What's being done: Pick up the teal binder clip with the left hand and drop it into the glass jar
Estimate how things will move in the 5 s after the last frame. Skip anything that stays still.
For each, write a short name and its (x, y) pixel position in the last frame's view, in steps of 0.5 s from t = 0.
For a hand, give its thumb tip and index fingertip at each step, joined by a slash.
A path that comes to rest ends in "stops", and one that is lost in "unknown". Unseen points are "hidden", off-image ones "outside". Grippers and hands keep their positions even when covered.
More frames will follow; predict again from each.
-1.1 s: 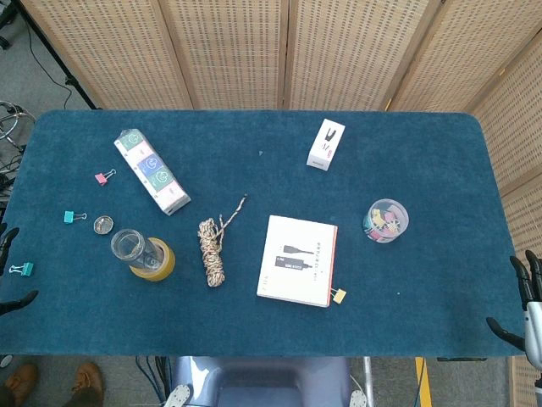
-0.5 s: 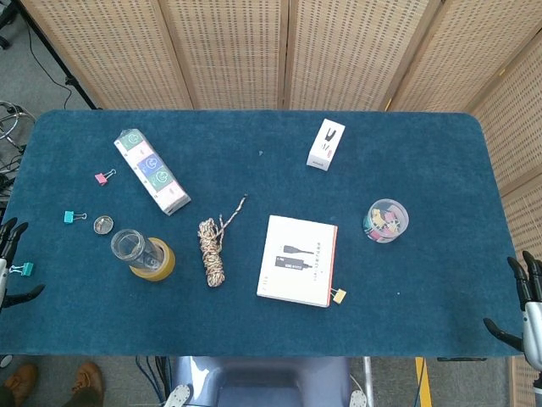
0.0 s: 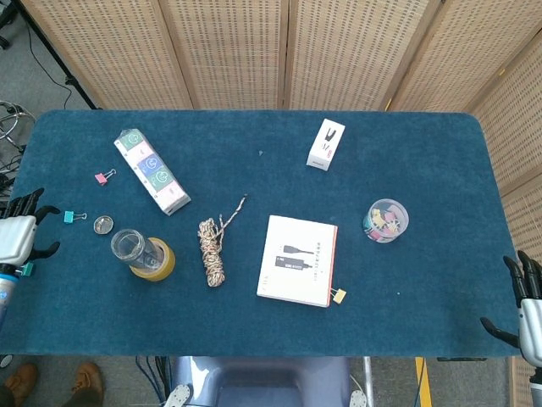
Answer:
small round metal strainer: (103, 225) (103, 225) (103, 225) (103, 225) (103, 224) (98, 217) (83, 209) (108, 229) (120, 237) (125, 242) (126, 244)
left robot hand: (58, 242)/(59, 211) (84, 227)/(87, 212) (97, 224)/(100, 214) (100, 224)/(102, 217) (99, 222)/(101, 217) (94, 216)/(95, 211) (79, 209)/(81, 204) (103, 227)/(107, 223) (116, 236)/(119, 231) (120, 240)/(123, 236) (120, 239)/(129, 220)

